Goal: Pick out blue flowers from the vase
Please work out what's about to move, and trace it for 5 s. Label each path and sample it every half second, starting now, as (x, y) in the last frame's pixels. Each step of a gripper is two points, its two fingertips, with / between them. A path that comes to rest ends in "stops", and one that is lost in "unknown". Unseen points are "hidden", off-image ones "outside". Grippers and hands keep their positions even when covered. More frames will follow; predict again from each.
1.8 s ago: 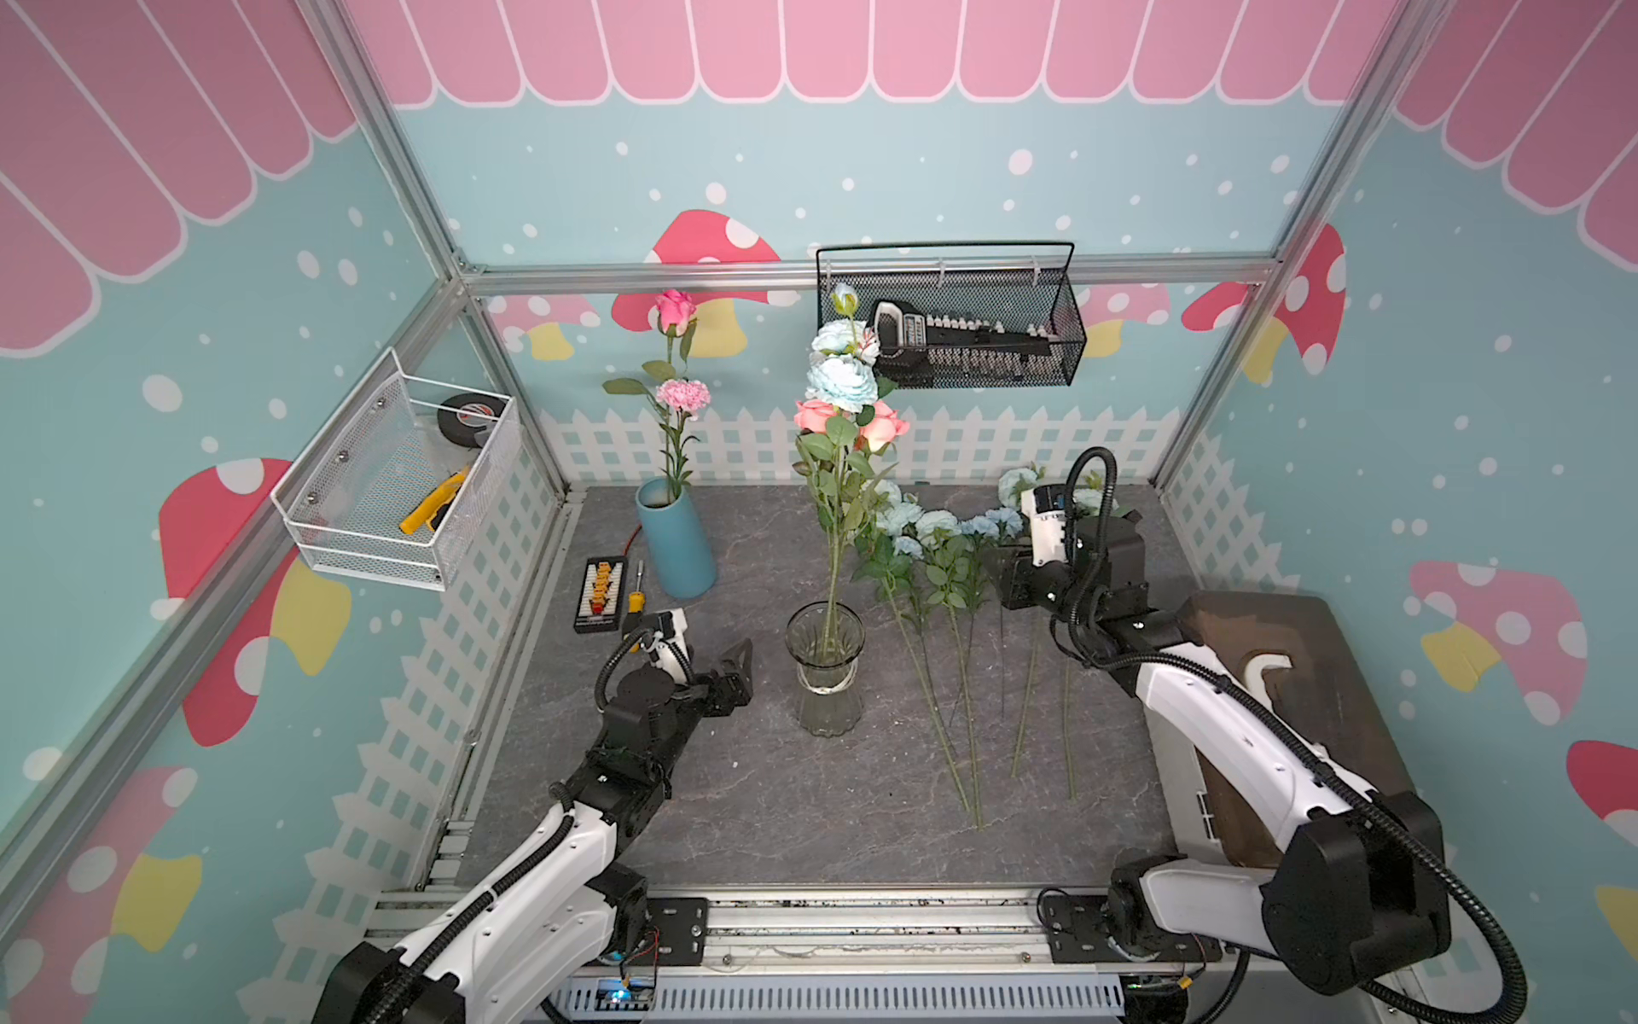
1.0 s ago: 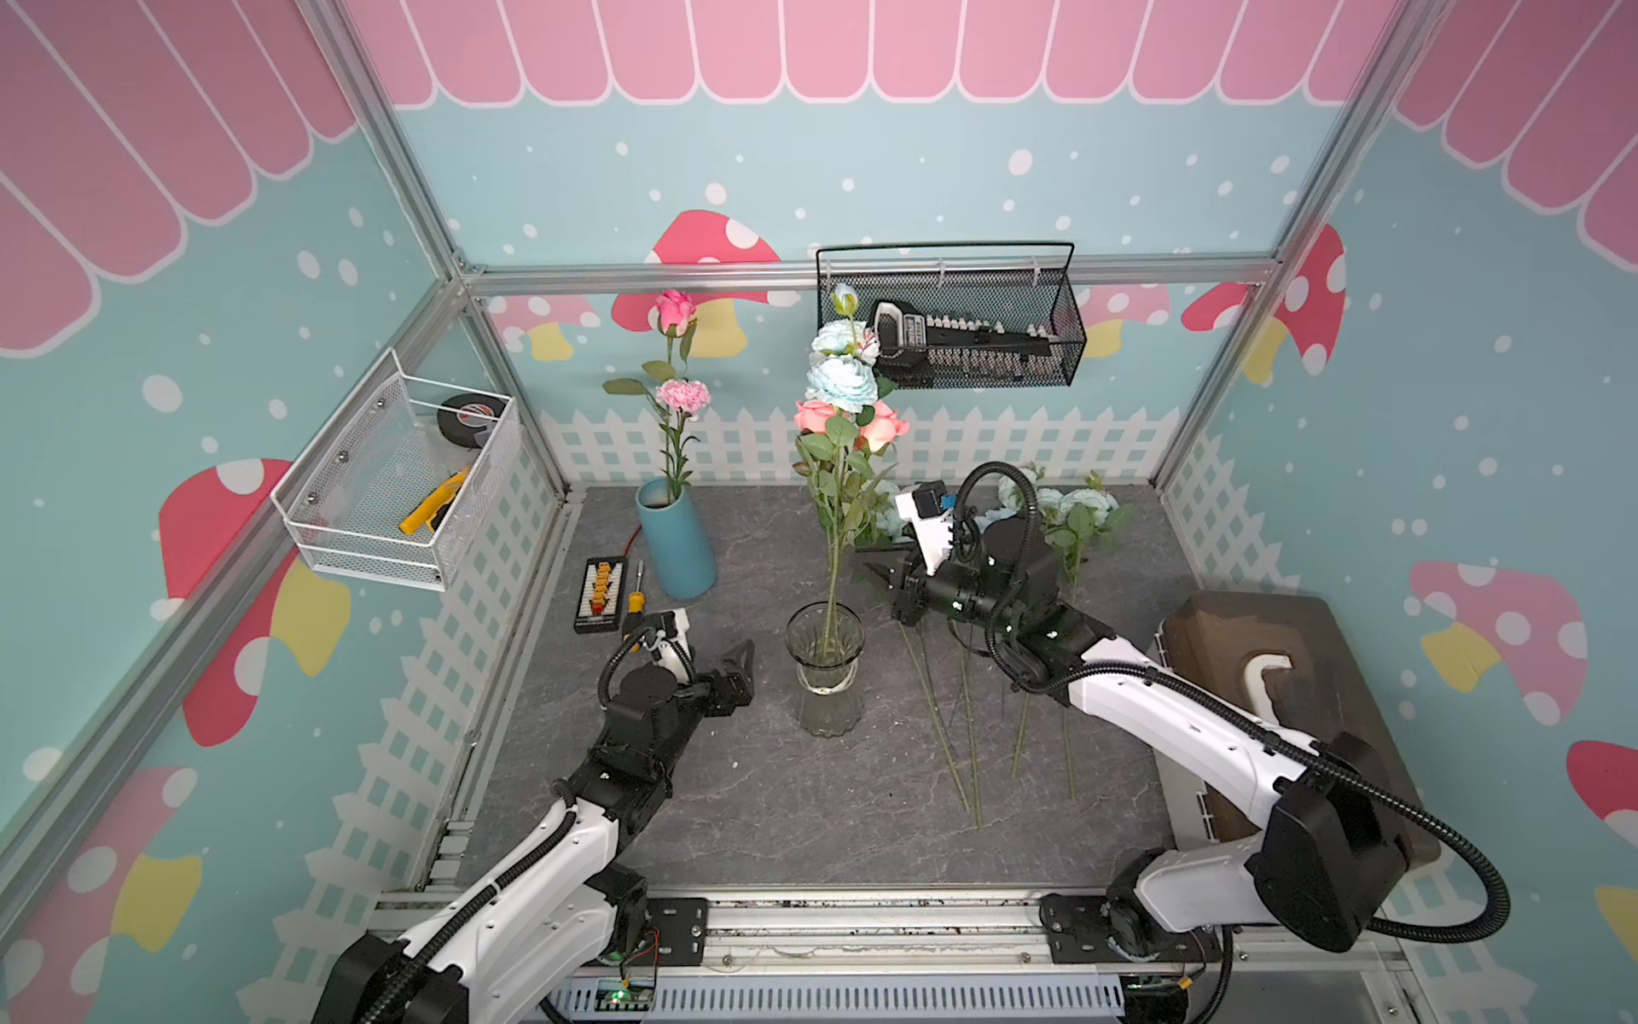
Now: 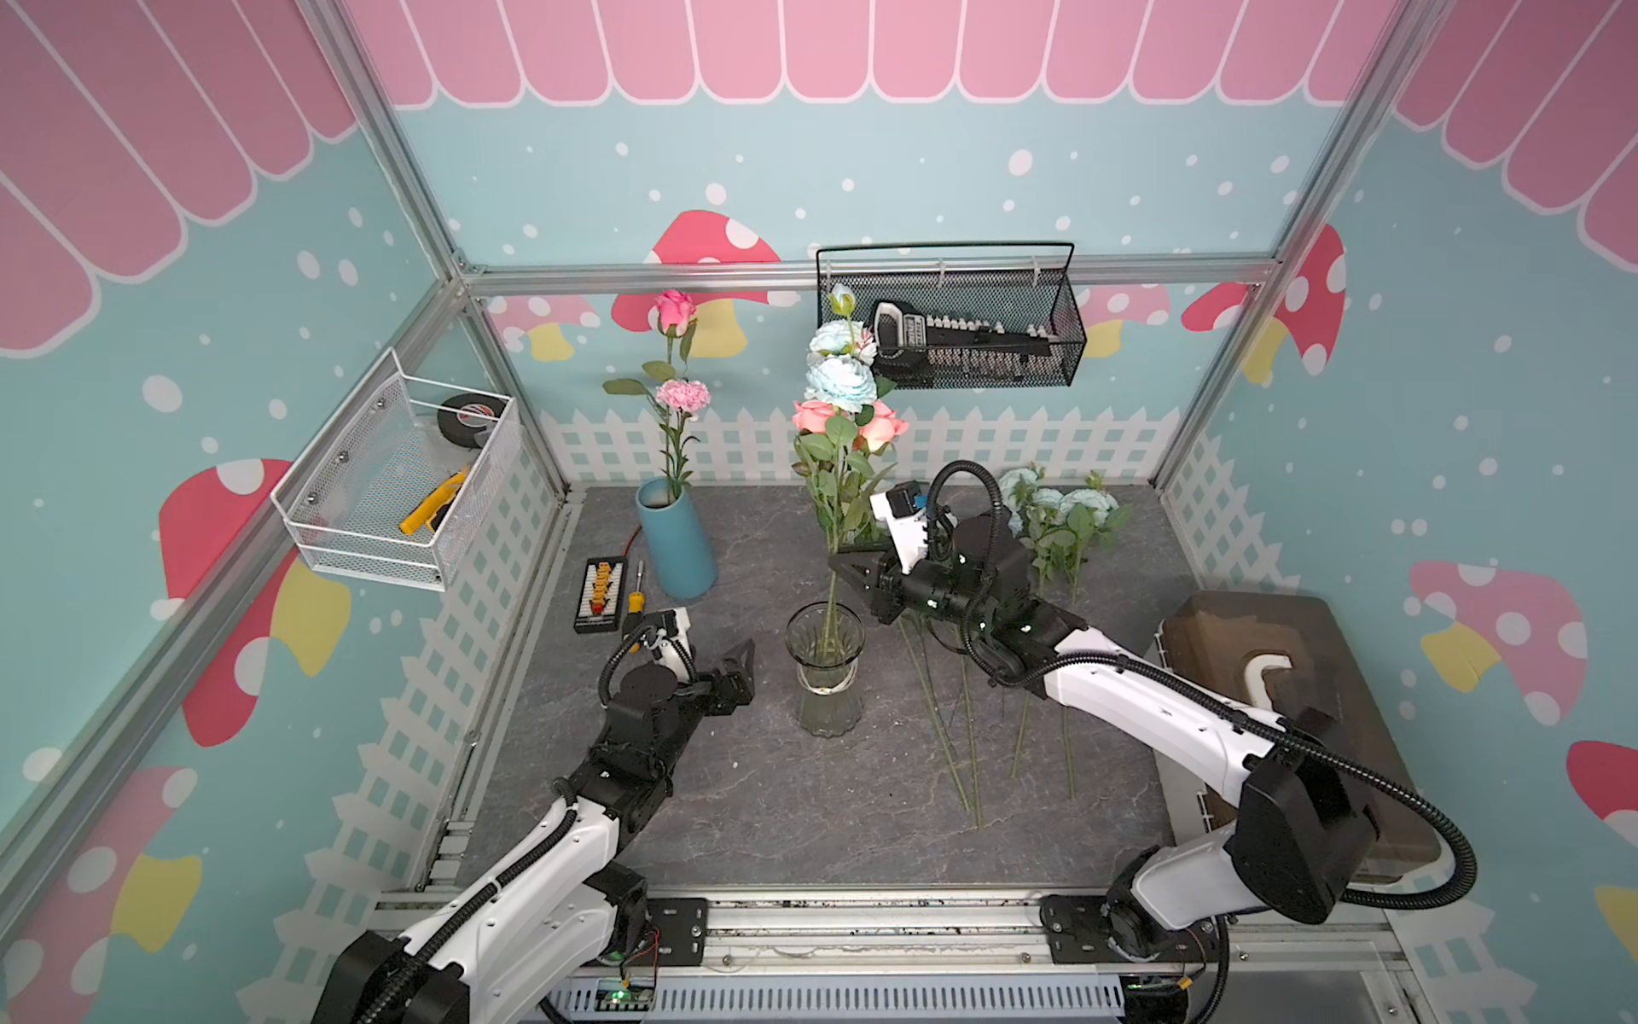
light blue flower stem: (839, 456) (834, 456) (824, 456) (803, 452) (801, 454) (818, 474) (831, 495) (857, 446) (896, 364) (1037, 332) (1149, 333)
robot's right gripper: (830, 560)/(837, 554) (824, 557)/(834, 550) (821, 558)/(826, 554) (811, 565)/(812, 565) (819, 564)/(820, 564) (827, 598)/(828, 597) (827, 603)/(828, 601) (839, 593)/(840, 592) (868, 523)/(869, 522) (953, 510)/(954, 509) (1043, 528)/(1044, 527)

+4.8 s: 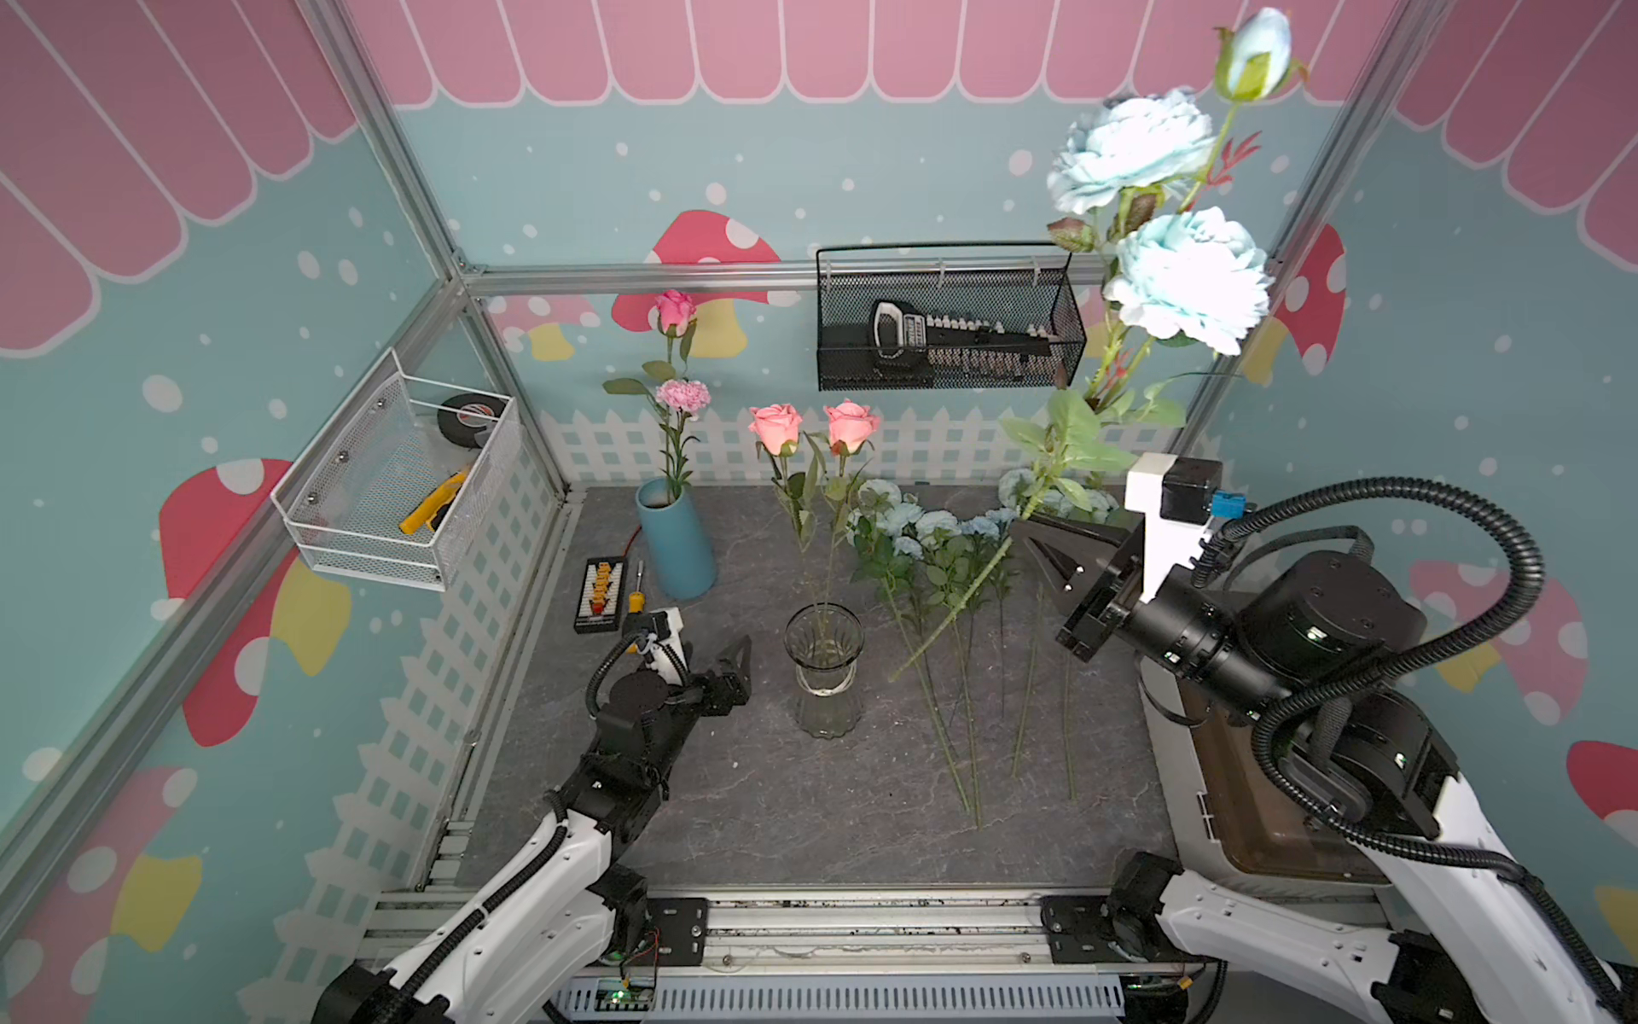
light blue flower stem: (1121, 312) (1126, 396) (1037, 493) (950, 550) (889, 568) (855, 584) (847, 591) (875, 586) stops
robot's left gripper: (693, 643)/(748, 640) (692, 645)/(747, 641) (692, 645)/(747, 642) (693, 646)/(747, 642) (694, 647)/(748, 644) (694, 648)/(749, 644) (695, 649)/(749, 645) (695, 649)/(749, 645) (692, 649)/(747, 645) (686, 607)/(744, 604) (748, 612)/(791, 610)
robot's right gripper: (1009, 522)/(1010, 521) (1062, 550)/(1063, 549) (1028, 591)/(1029, 590) (953, 611)/(954, 610) (896, 594)/(896, 594) (851, 619)/(852, 619) (860, 622)/(861, 622) (881, 625)/(882, 625) (878, 622)/(887, 622) (915, 593)/(931, 587) (972, 588)/(995, 584)

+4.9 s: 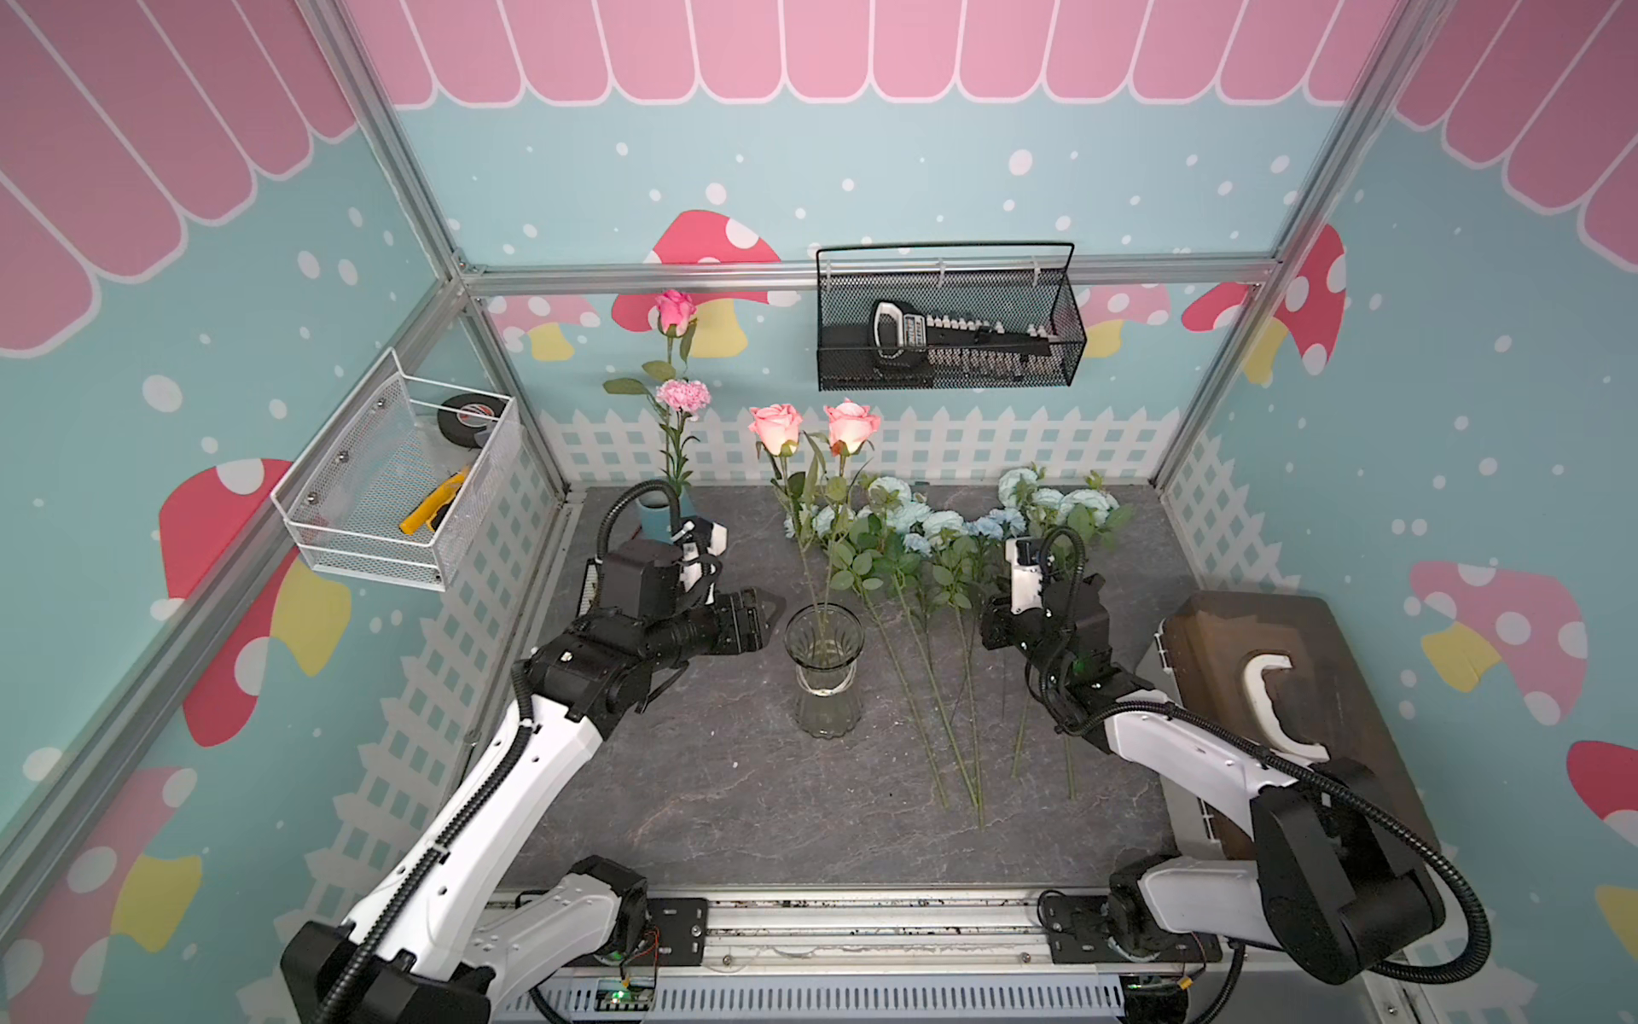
clear glass vase: (824, 668) (824, 668) (823, 666) (822, 663) (783, 589) (756, 546) stops
peach pink rose stem: (816, 509) (816, 509) (842, 513) (868, 517) (803, 447) (766, 407) (741, 399) (709, 399) stops
robot's left gripper: (736, 606)/(782, 604) (793, 617)/(832, 620) (790, 636)/(815, 640) (797, 626)/(803, 626) (752, 555)/(759, 554) (727, 509)/(733, 508) (707, 512)/(746, 506) (684, 522)/(731, 518) (626, 642)/(691, 631) (599, 637)/(666, 622) (615, 625)/(679, 612)
robot's right gripper: (970, 585)/(993, 582) (969, 591)/(991, 588) (966, 592)/(989, 589) (964, 595)/(986, 591) (962, 595)/(984, 591) (959, 596)/(982, 593) (959, 595)/(981, 592) (959, 593)/(982, 589) (1001, 587)/(1050, 584) (1062, 597)/(1137, 600) (1096, 606)/(1166, 620)

